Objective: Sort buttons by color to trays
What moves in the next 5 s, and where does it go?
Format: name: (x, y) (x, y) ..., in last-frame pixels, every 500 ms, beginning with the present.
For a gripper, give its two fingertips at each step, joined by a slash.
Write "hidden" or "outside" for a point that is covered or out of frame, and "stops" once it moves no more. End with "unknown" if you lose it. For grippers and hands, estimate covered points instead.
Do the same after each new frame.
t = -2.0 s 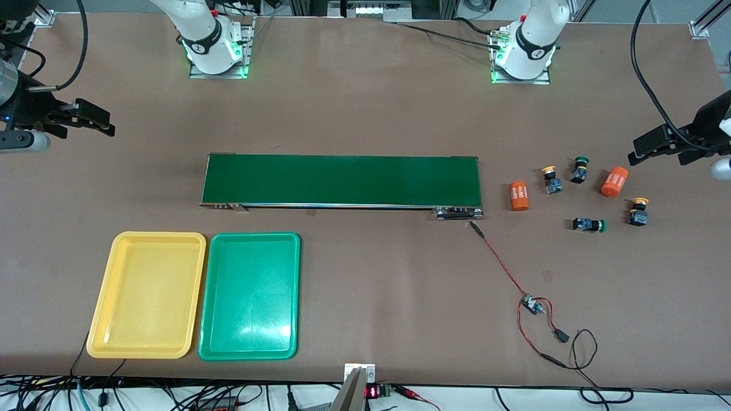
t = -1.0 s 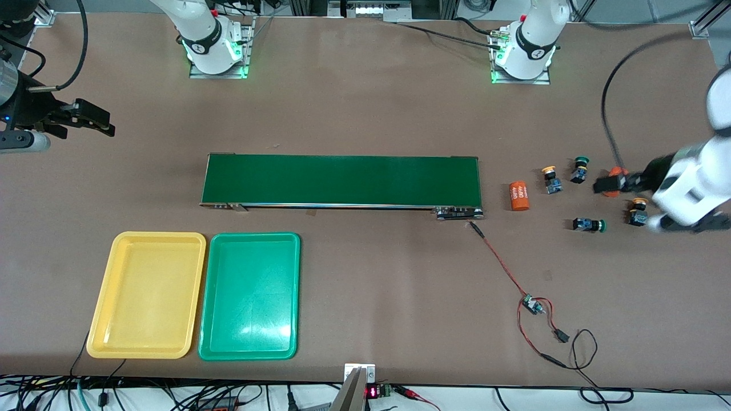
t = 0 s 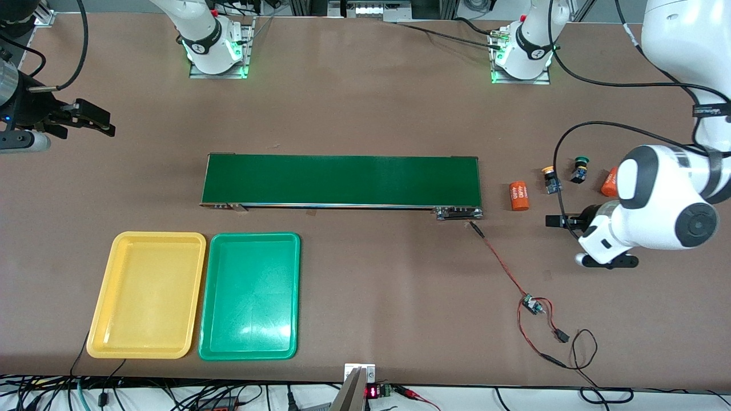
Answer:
orange cylinder: (519, 196) (519, 196) (519, 196) (519, 196) (524, 202) (512, 198) (493, 189) (474, 180) (455, 175) stops
robot's left gripper: (547, 220)/(580, 221) (524, 207)/(554, 208) (509, 198)/(537, 200) (506, 195)/(533, 196) (513, 200)/(527, 201) (518, 193)/(532, 201) (481, 157)/(491, 170) (476, 166)/(480, 182) (457, 165)/(458, 180) (461, 166)/(461, 184) (468, 166)/(470, 197)

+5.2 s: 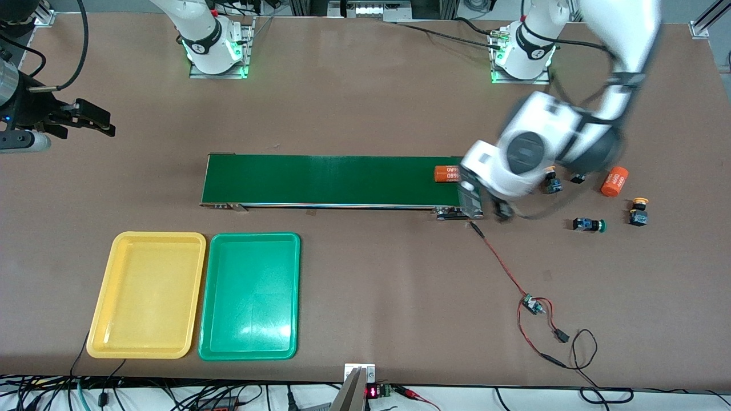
orange cylinder: (450, 174) (443, 174) (436, 174) (429, 174) (422, 174) (415, 176) (409, 178) (402, 178) (395, 178) (389, 178) (382, 178)
yellow push button: (552, 179) (552, 179) (552, 179) (552, 179) (552, 179) (552, 179) (552, 179) (552, 179) (552, 182) (542, 186) (506, 178)
robot's left gripper: (495, 181)/(502, 214) (548, 208)/(561, 242) (549, 206)/(567, 239) (544, 205)/(573, 226) (556, 203)/(586, 205) (549, 190)/(577, 186) (543, 185)/(569, 181) (542, 181)/(559, 179) (545, 182)/(554, 181) (538, 191)/(549, 191) (499, 178)/(509, 180)

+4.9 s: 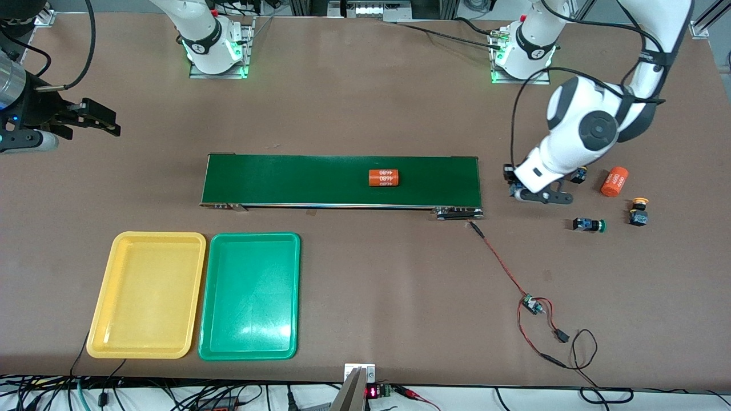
orange cylinder: (384, 178) (377, 177) (369, 177) (362, 177) (354, 177) (348, 177) (342, 177) (336, 177) (330, 177) (323, 177) (317, 177)
yellow push button: (514, 178) (481, 176) (455, 176) (452, 179) (449, 180) (441, 180) (436, 180) (430, 180) (423, 180) (417, 180) (410, 180)
robot's left gripper: (508, 181)/(519, 182) (460, 169)/(471, 171) (454, 176)/(464, 178) (448, 180)/(462, 182) (463, 193)/(496, 194) (520, 211)/(553, 211) (548, 209)/(578, 220) (560, 206)/(581, 229) (572, 202)/(583, 231) (575, 206)/(580, 236) (580, 208)/(584, 237)
robot's right gripper: (73, 135)/(117, 132) (72, 136)/(115, 134) (67, 138)/(110, 138) (71, 143)/(112, 143) (82, 133)/(122, 134) (94, 125)/(132, 125) (94, 125)/(133, 125) (100, 126)/(138, 126) (130, 140)/(166, 140) (191, 144)/(227, 146) (230, 145)/(265, 149)

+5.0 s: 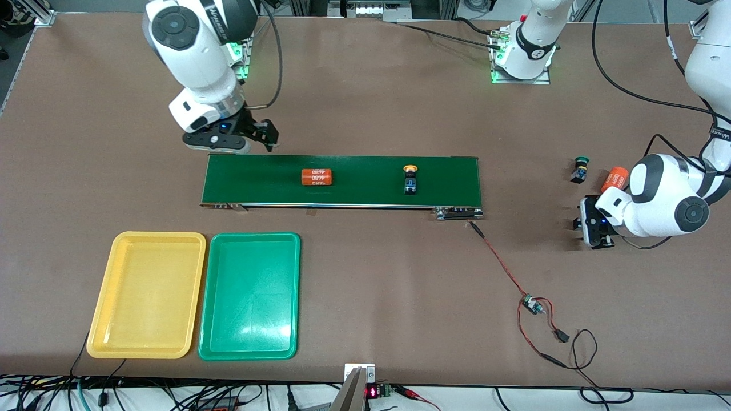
orange cylinder: (316, 177) (310, 177) (304, 177) (297, 177) (291, 177) (285, 177) (278, 176) (271, 176) (264, 176) (256, 176) (248, 176)
yellow push button: (410, 180) (405, 179) (398, 179) (391, 179) (385, 179) (379, 179) (372, 179) (365, 179) (357, 179) (351, 179) (343, 178)
green push button: (589, 225) (589, 225) (587, 225) (579, 203) (552, 187) hidden hidden hidden hidden (445, 176) (440, 176)
robot's left gripper: (580, 208)/(584, 237) (583, 217)/(583, 237) (579, 220)/(581, 230) (572, 201)/(578, 210) (543, 190)/(551, 197) (500, 177)/(510, 182) (451, 160)/(461, 164) (444, 174)/(455, 176) (446, 179)/(461, 183) (450, 185)/(482, 191) (481, 202)/(516, 203)
robot's right gripper: (232, 146)/(267, 149) (249, 152)/(284, 155) (251, 159)/(287, 162) (252, 161)/(288, 164) (250, 160)/(285, 165) (263, 160)/(298, 165) (277, 163)/(310, 167) (281, 168)/(314, 171) (284, 168)/(316, 173) stops

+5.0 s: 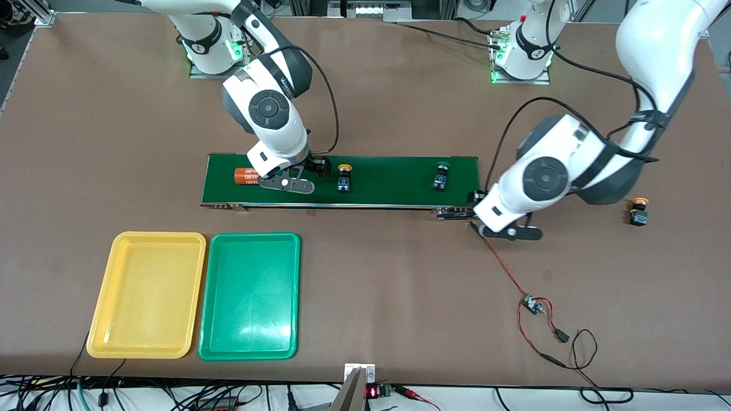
orange cylinder: (249, 176) (242, 176) (236, 176) (228, 176) (221, 176) (214, 176) (207, 177) (195, 178) (175, 182) stops
yellow push button: (344, 178) (337, 178) (329, 178) (324, 178) (319, 178) (305, 181) (287, 185) (243, 188) (149, 188) (113, 220) (120, 243)
green push button: (441, 176) (434, 176) (427, 176) (420, 176) (412, 176) (405, 176) (398, 176) (392, 176) (385, 176) (378, 176) (371, 176)
green push button: hidden (580, 170) (580, 170) (580, 170) (580, 170) (580, 170) (580, 170) (580, 171) (579, 175) (544, 189) (483, 184)
robot's left gripper: (477, 200)/(512, 202) (526, 210)/(560, 210) (555, 200)/(588, 206) (554, 176)/(584, 185) (557, 170)/(584, 180) (565, 170)/(593, 178) (564, 165)/(591, 172) (566, 164)/(585, 170) (571, 171)/(581, 174) (539, 192)/(551, 196) (475, 184)/(487, 187)
robot's right gripper: (288, 170)/(320, 174) (287, 170)/(319, 176) (288, 171)/(319, 176) (296, 179)/(326, 184) (296, 181)/(326, 186) (299, 188)/(317, 191) (295, 198)/(306, 200) (233, 201)/(246, 203) (140, 201)/(154, 201) (101, 233)/(114, 233) (115, 257)/(127, 257)

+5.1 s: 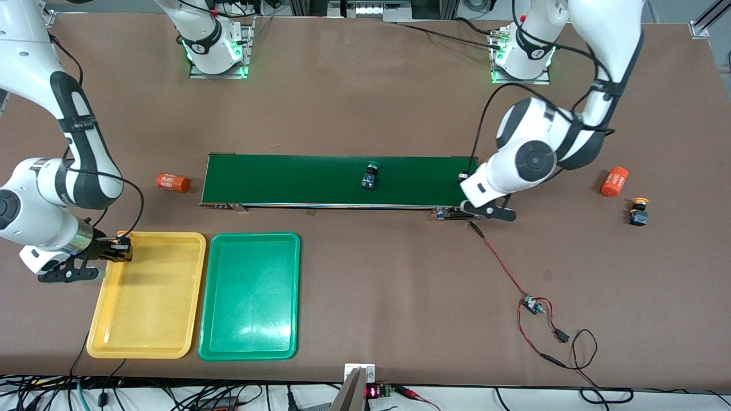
yellow push button: (122, 248) (129, 253) (135, 259) stops
green push button: (370, 176) (364, 176) (358, 176) (352, 176) (345, 176) (339, 176) (333, 176) (326, 176) (319, 176) (312, 176) (307, 176)
green push button: (469, 183) (460, 183) (450, 184) (445, 184) (441, 185) (437, 185) (430, 185) (424, 185) (417, 185) (410, 185) (405, 185)
robot's left gripper: (467, 184)/(479, 187) (454, 184)/(465, 187) (448, 181)/(459, 184) (456, 191)/(486, 196) (566, 212)/(599, 209) (603, 214)/(635, 219) (619, 220)/(646, 235) (633, 212)/(659, 224) (622, 205)/(646, 216) (624, 207)/(637, 213) (622, 211)/(636, 218)
robot's right gripper: (117, 259)/(128, 258) (119, 263)/(137, 261) (115, 262)/(145, 259) (130, 229)/(164, 229) (157, 193)/(194, 199) (211, 191)/(249, 194) (234, 200)/(269, 201) (259, 174)/(292, 177) (277, 168)/(309, 172) (280, 173)/(311, 177) (279, 176)/(309, 181)

